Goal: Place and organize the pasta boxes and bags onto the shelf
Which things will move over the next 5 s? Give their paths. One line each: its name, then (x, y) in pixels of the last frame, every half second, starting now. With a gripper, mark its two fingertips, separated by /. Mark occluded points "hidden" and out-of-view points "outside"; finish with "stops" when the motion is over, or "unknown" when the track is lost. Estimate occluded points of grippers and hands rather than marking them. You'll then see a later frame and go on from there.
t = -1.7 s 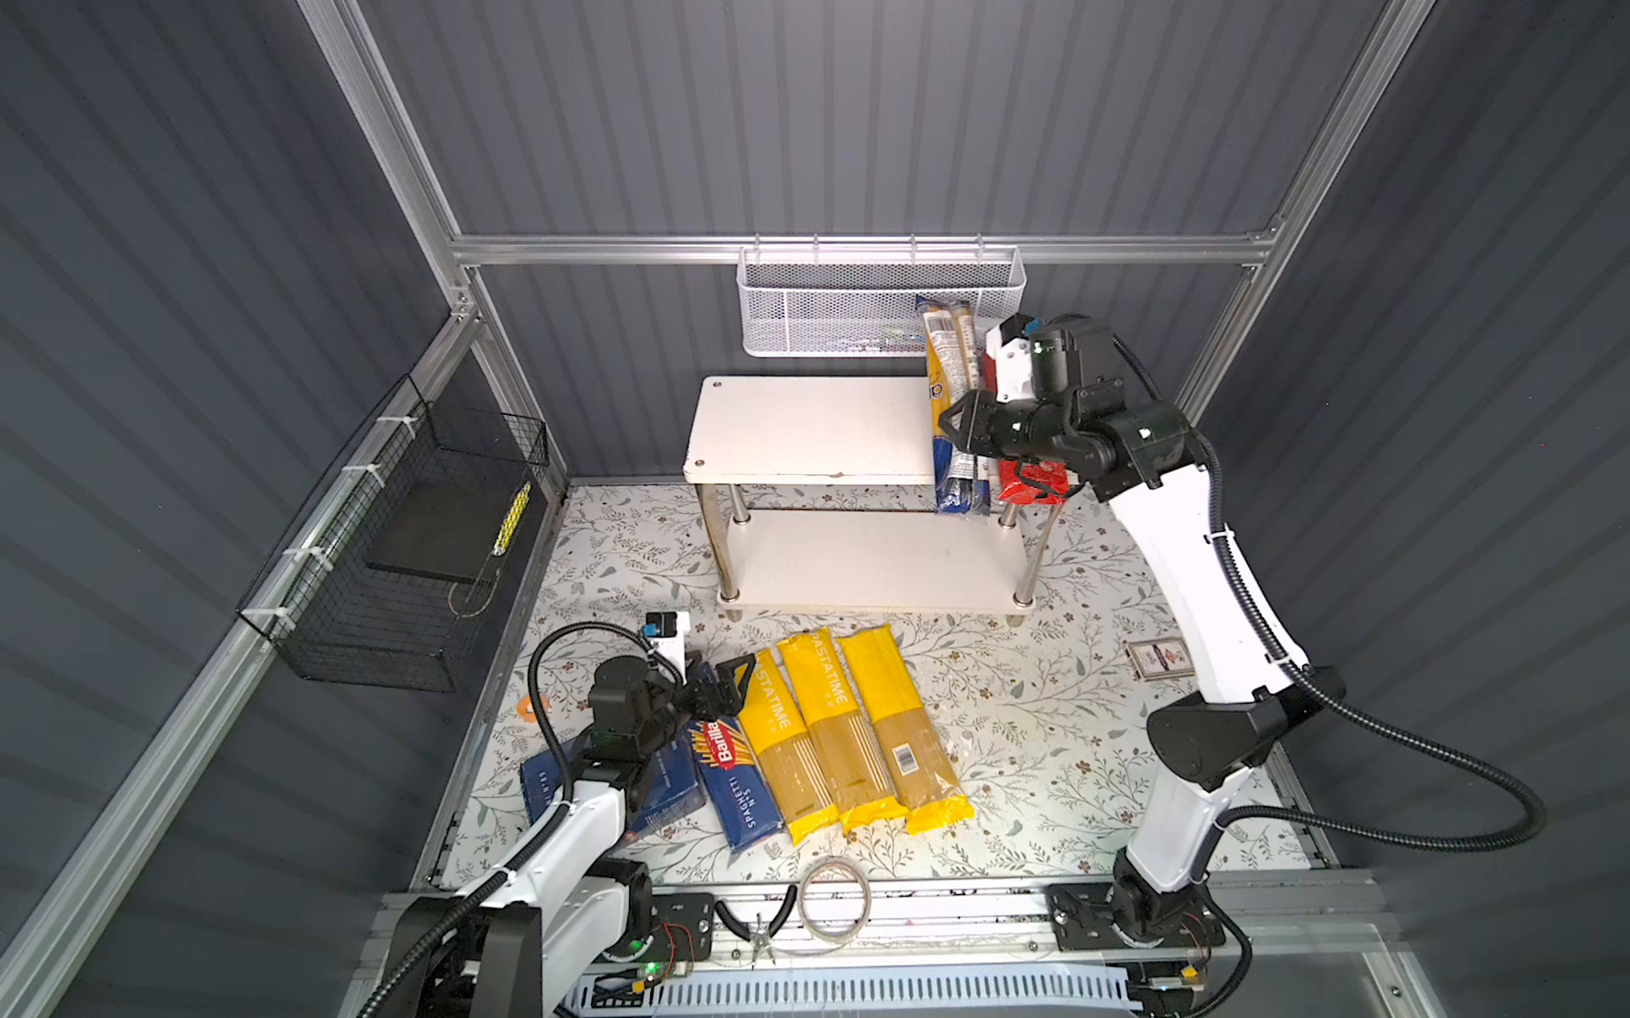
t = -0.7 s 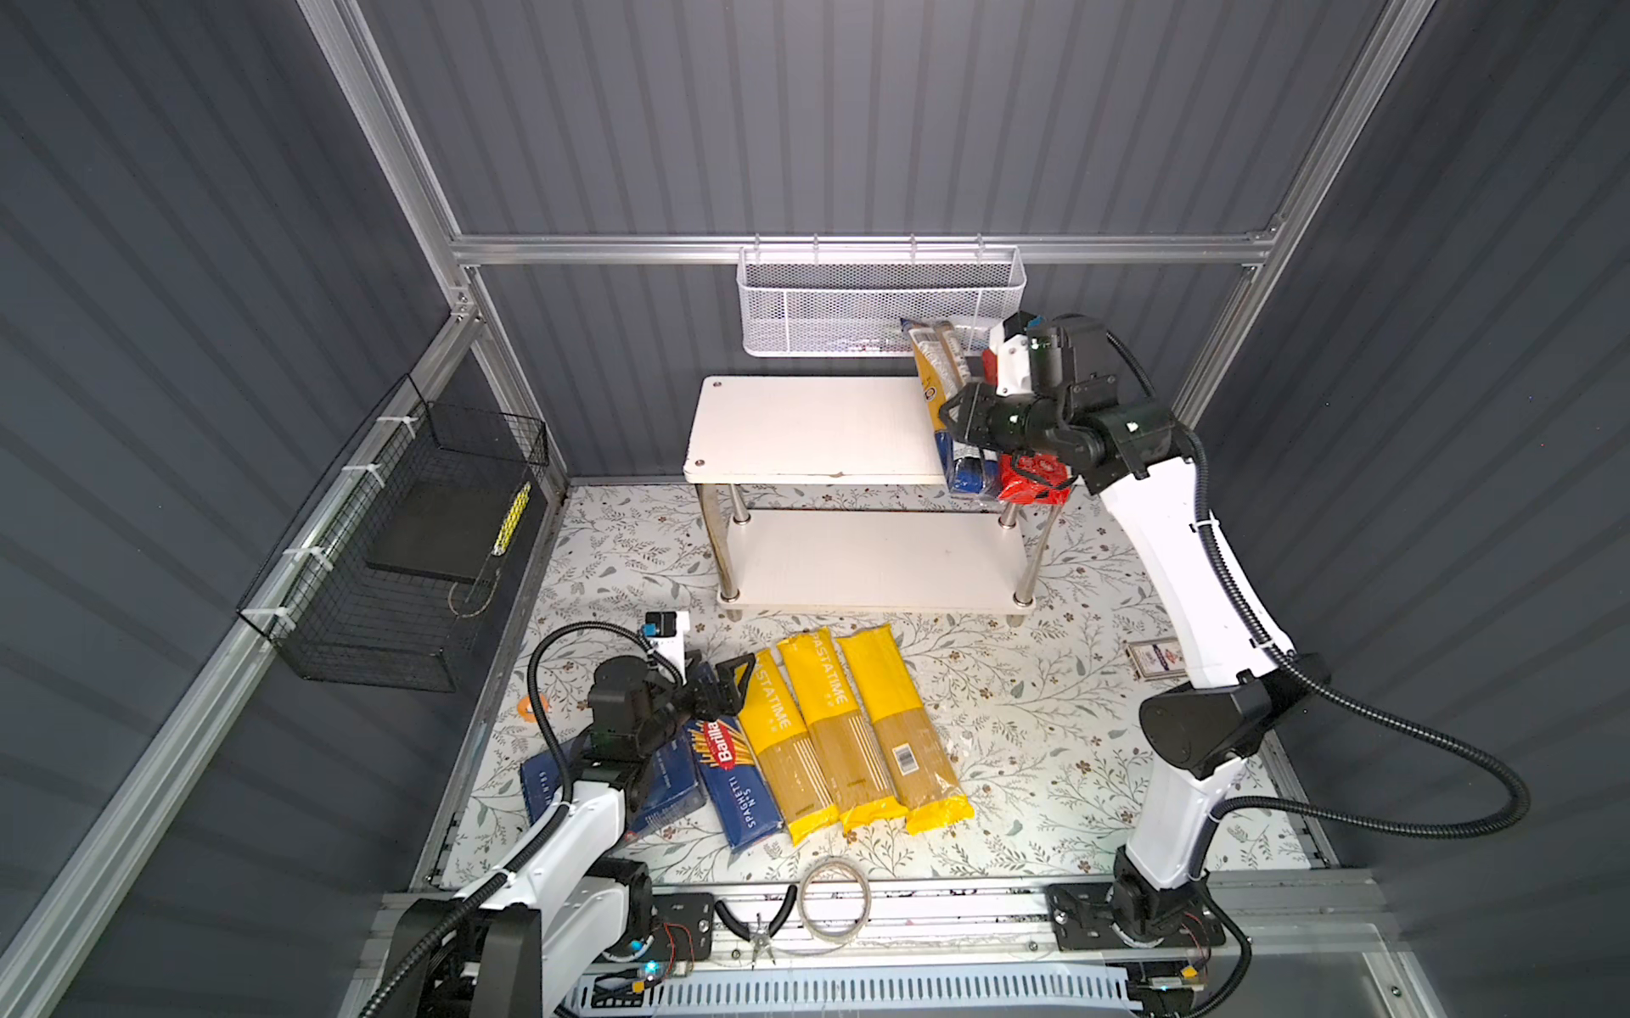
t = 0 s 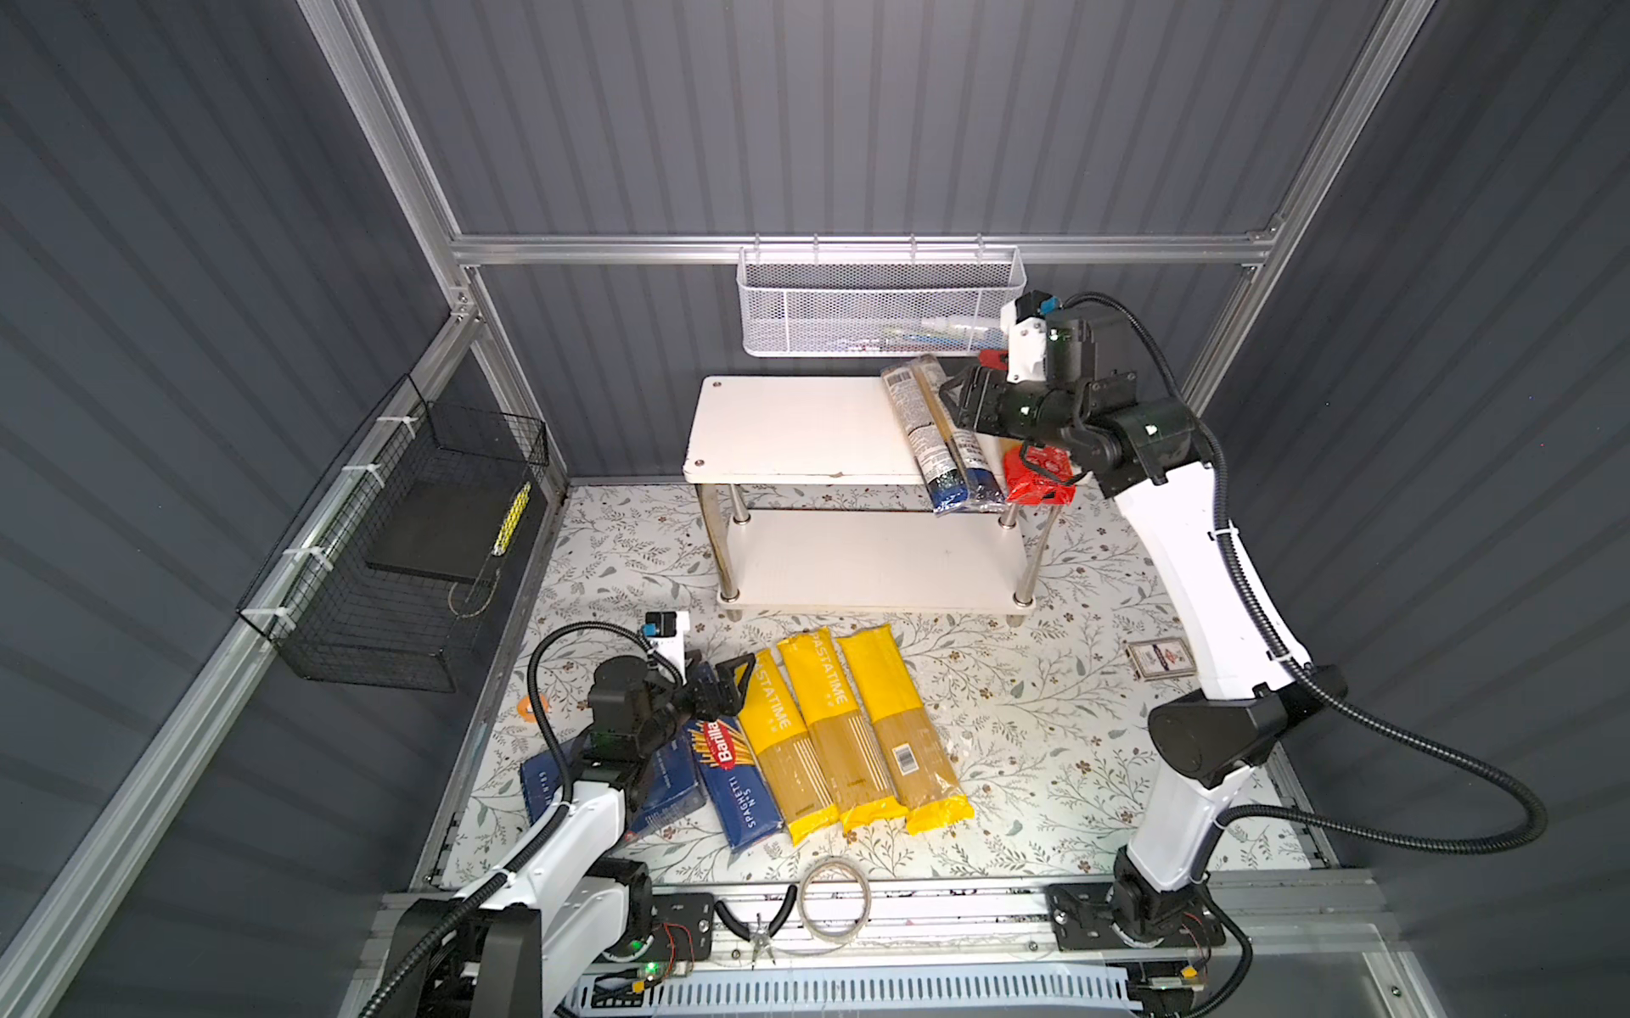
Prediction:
right gripper: (940, 392)/(983, 402) (932, 428)/(964, 449) (924, 464)/(945, 497) (918, 486)/(934, 525) (915, 491)/(932, 533) (892, 504)/(919, 547) (850, 523)/(886, 567) (802, 542)/(845, 587) (804, 535)/(842, 580) (806, 528)/(839, 573) (818, 569)/(852, 617)

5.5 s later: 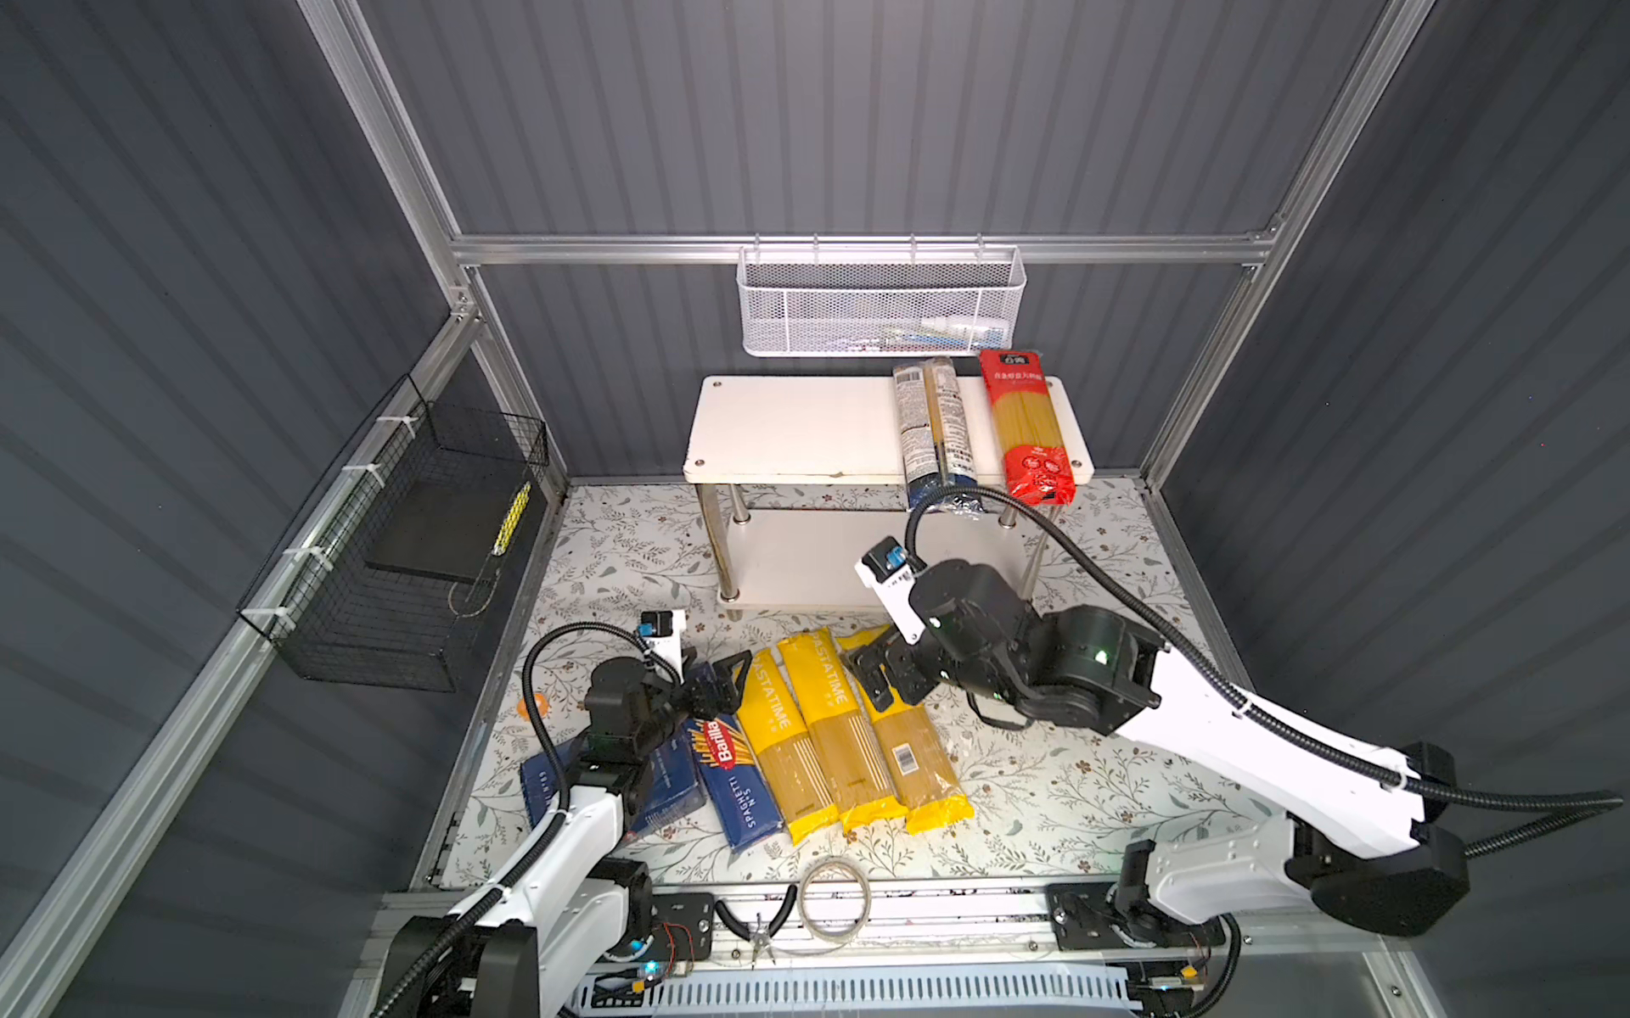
right gripper: (843, 659)/(879, 710) (881, 723)/(907, 769) (879, 728)/(902, 774) (874, 728)/(905, 772) (869, 728)/(909, 770) (867, 729)/(912, 770) (872, 736)/(916, 772) (875, 745)/(926, 771) (875, 749)/(933, 765) stops

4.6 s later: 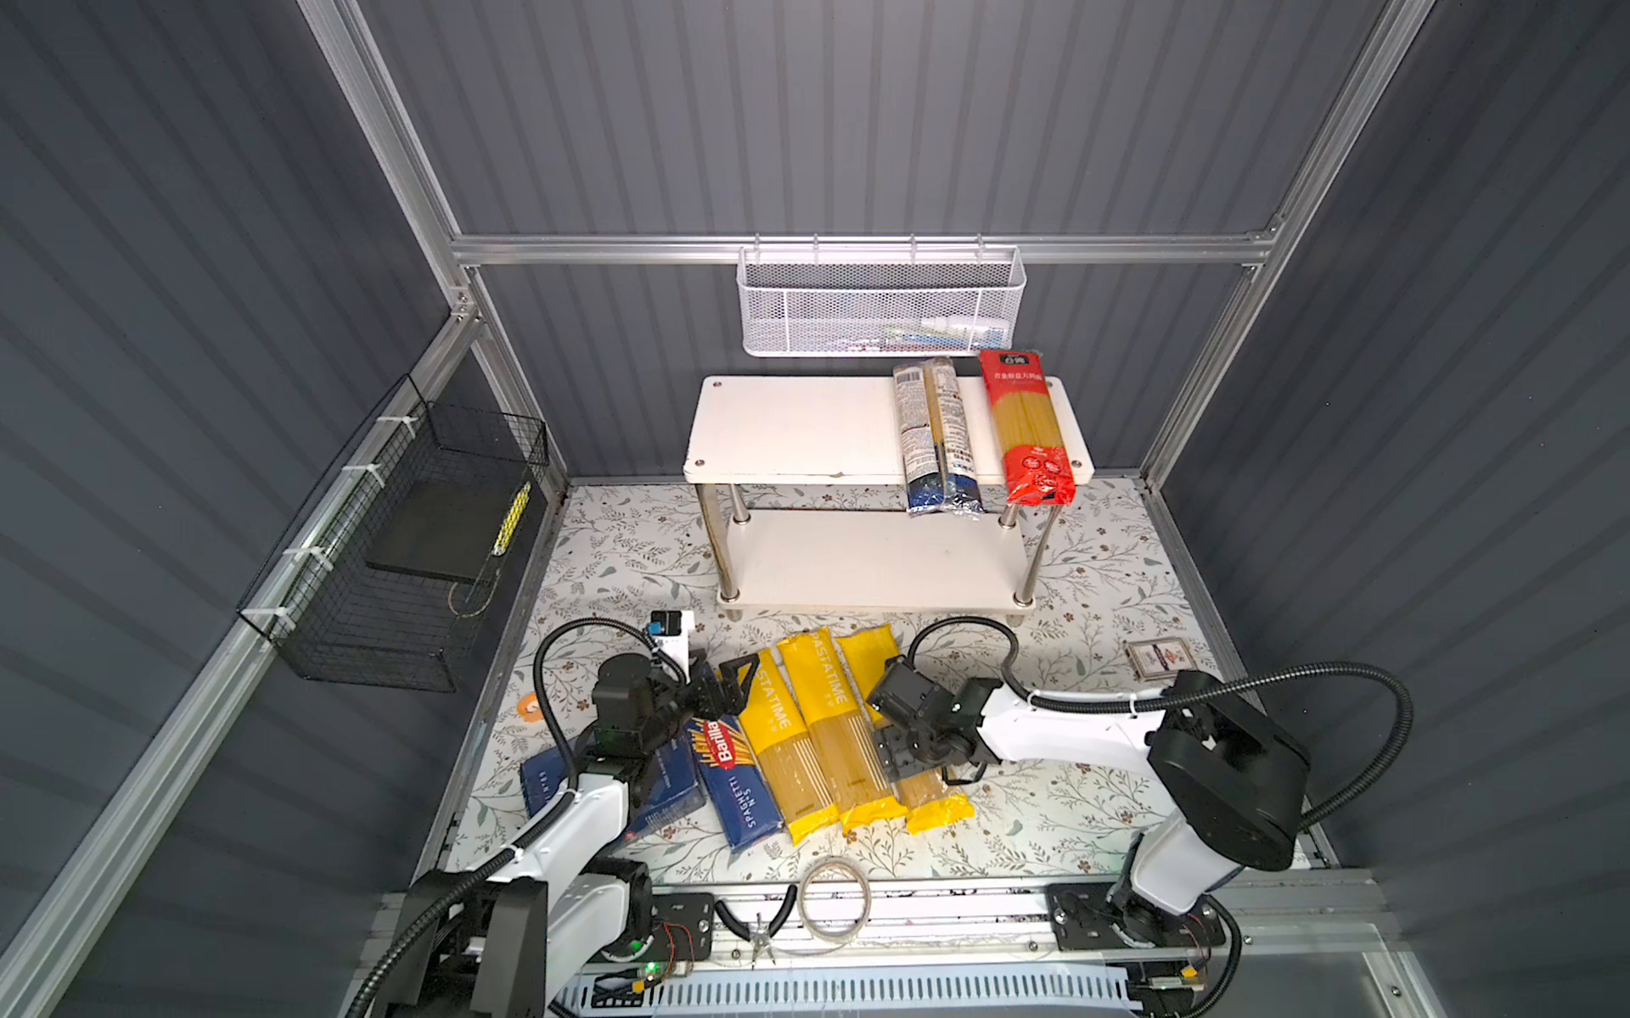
yellow spaghetti bag with barcode: (904, 728) (903, 727) (902, 726) (902, 725) (903, 725) (906, 727) (906, 727) (904, 725) (892, 721) (868, 704) (840, 677)
right gripper: (879, 751)/(935, 761) (885, 752)/(935, 754) (891, 753)/(935, 746) (894, 753)/(935, 743) (895, 755)/(936, 745) (898, 757)/(939, 747) (900, 757)/(941, 746) (901, 756)/(942, 743) (891, 753)/(933, 738) (871, 737)/(914, 720) (846, 714)/(890, 695)

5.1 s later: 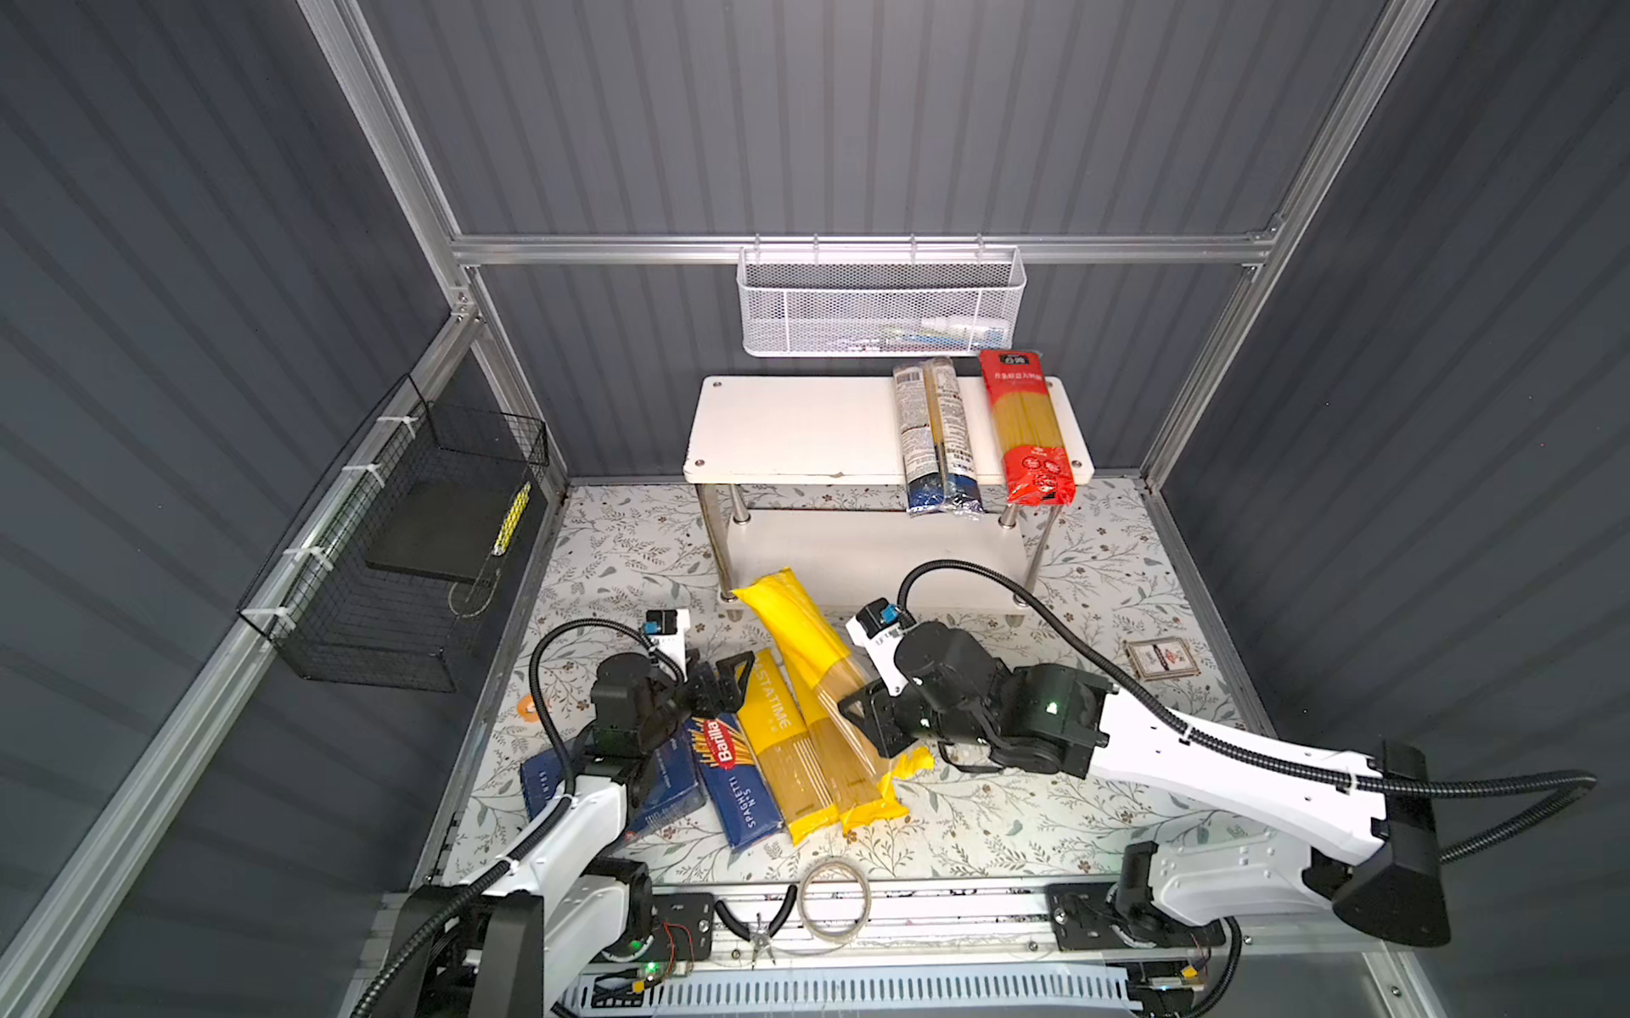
yellow spaghetti bag with barcode: (833, 672) (807, 621) (800, 557) (814, 496) (829, 434) (848, 393) (863, 393) (865, 414) (862, 430) stops
right gripper: (840, 710)/(884, 690) (815, 659)/(858, 639) (807, 598)/(853, 578) (816, 540)/(861, 526) (825, 483)/(869, 474) (837, 445)/(879, 440) (847, 438)/(888, 434) (855, 410)/(874, 433) (846, 401)/(854, 450) (850, 437)/(870, 488) (853, 473)/(876, 522)

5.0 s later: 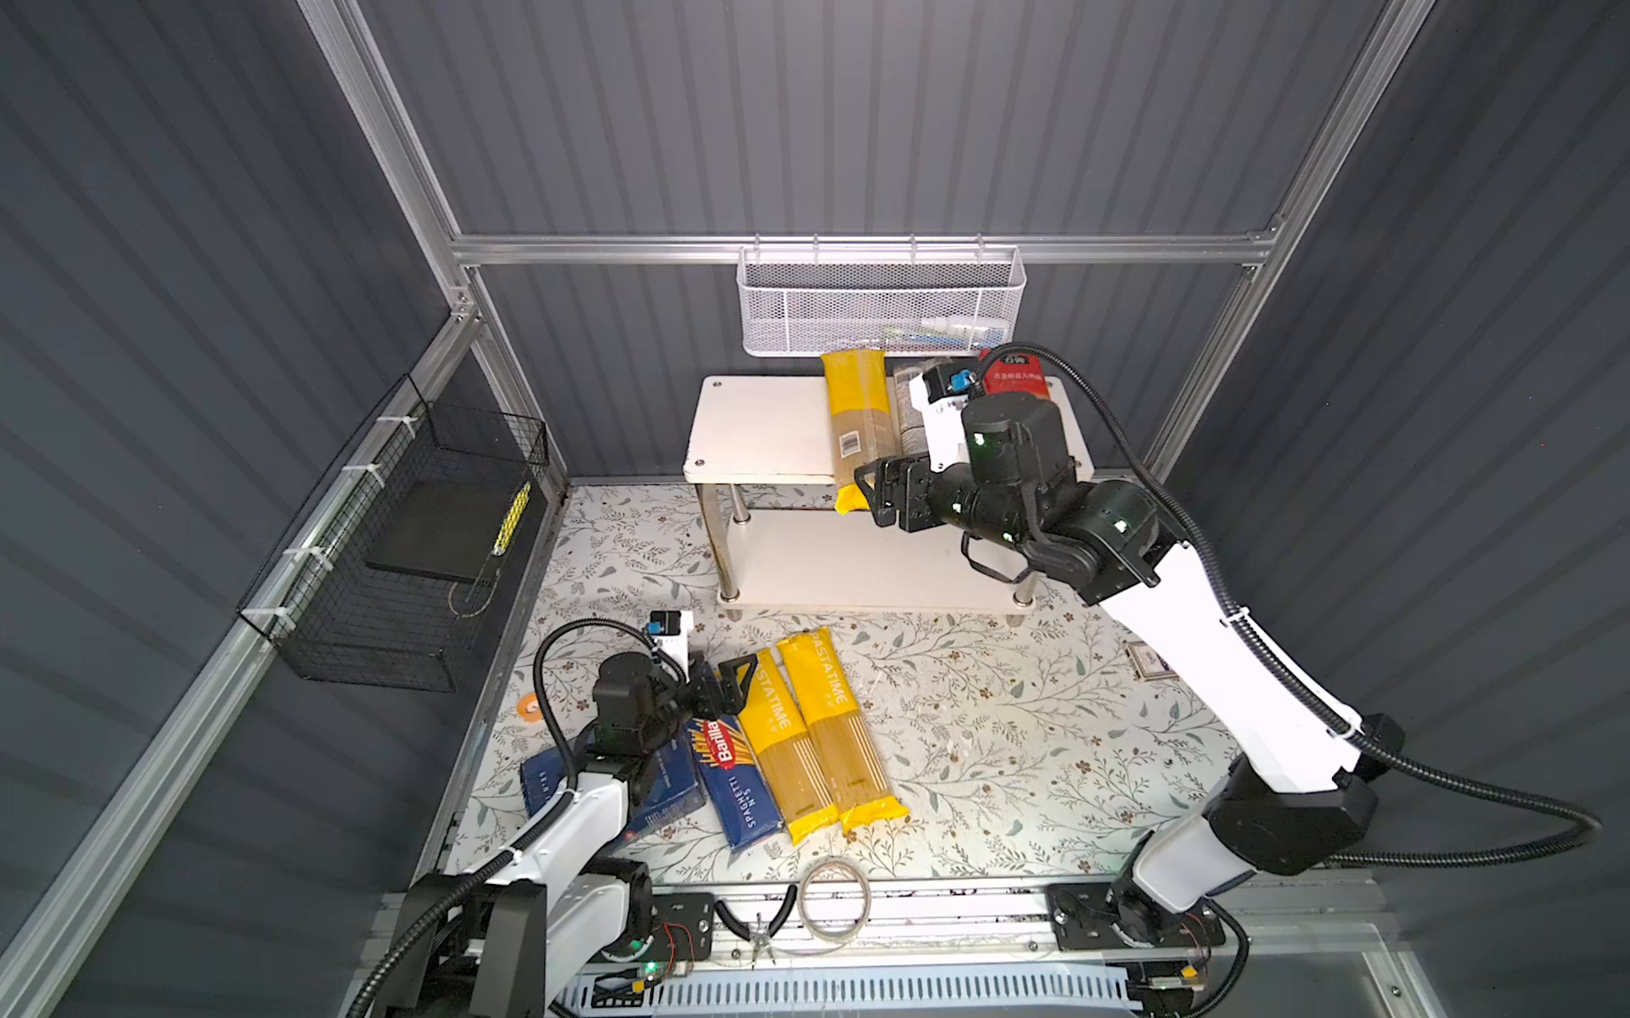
right gripper: (853, 473)/(876, 522) (846, 478)/(866, 527) (840, 478)/(861, 524) (824, 482)/(850, 526) (840, 505)/(873, 550) (854, 596)/(899, 641) (864, 703)/(906, 749) (862, 742)/(891, 789) (839, 746)/(864, 793) (820, 748)/(851, 791) (810, 748)/(848, 786)

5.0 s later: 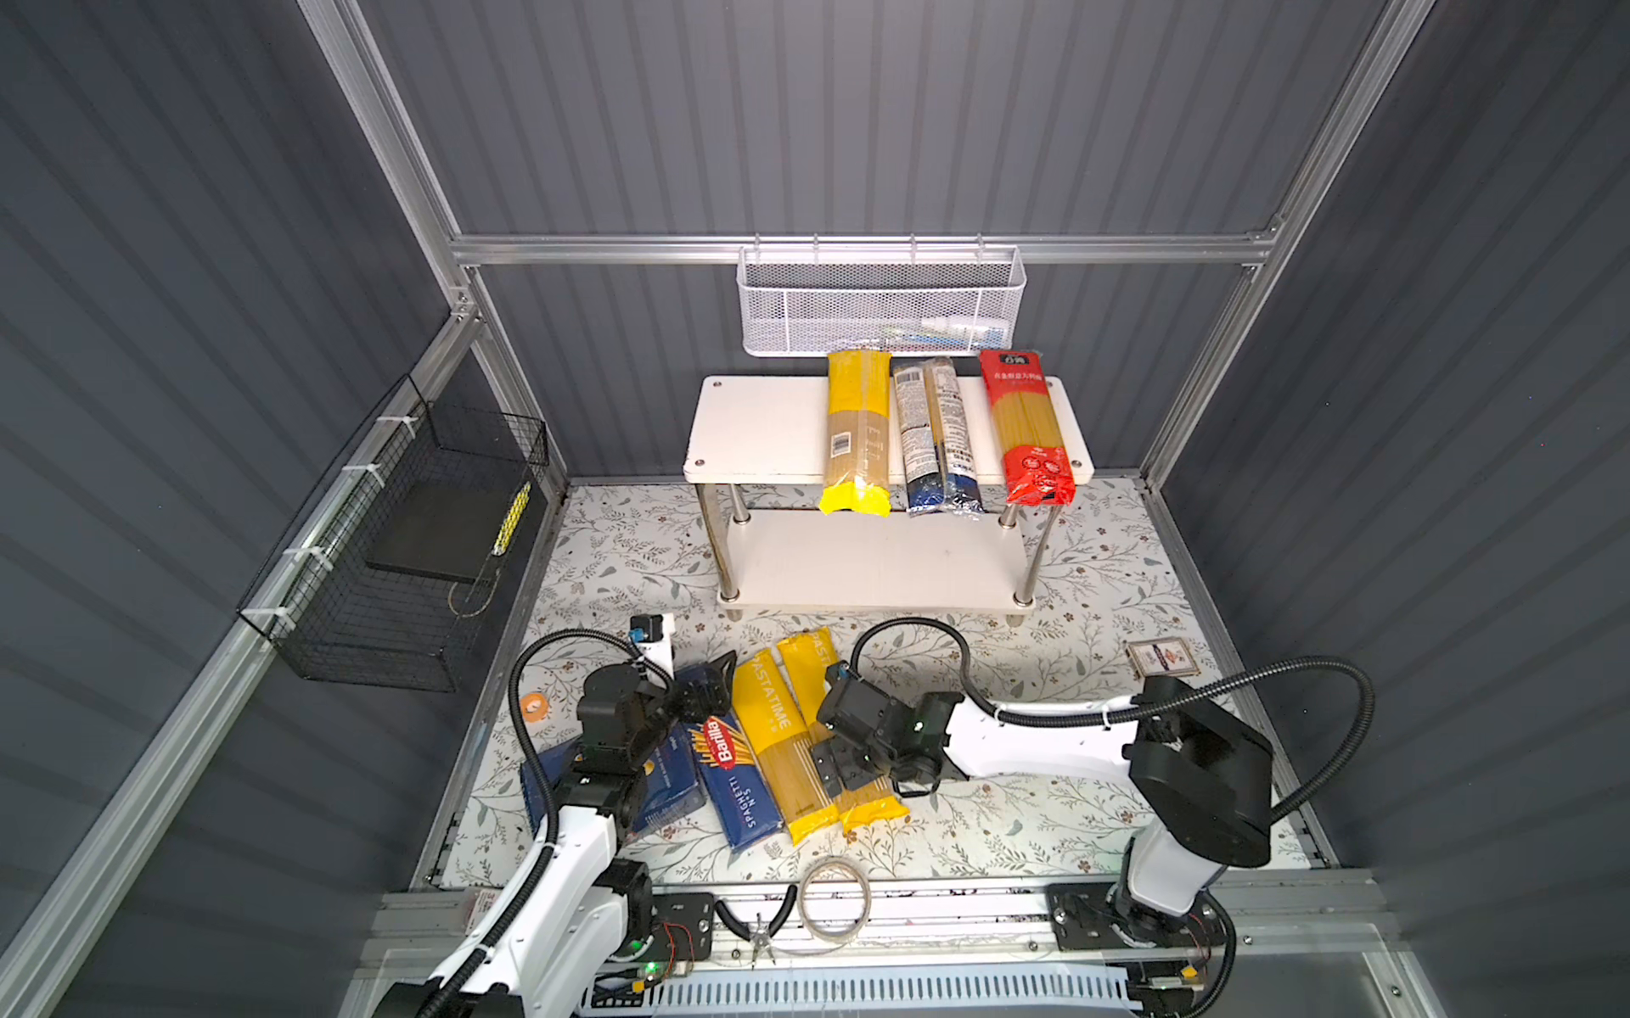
right gripper: (810, 748)/(848, 786) (816, 751)/(858, 783) (819, 754)/(865, 778) (818, 755)/(868, 773) (817, 753)/(868, 770) (816, 753)/(867, 768) (818, 754)/(866, 763) (825, 757)/(866, 755) (830, 758)/(866, 748) stops

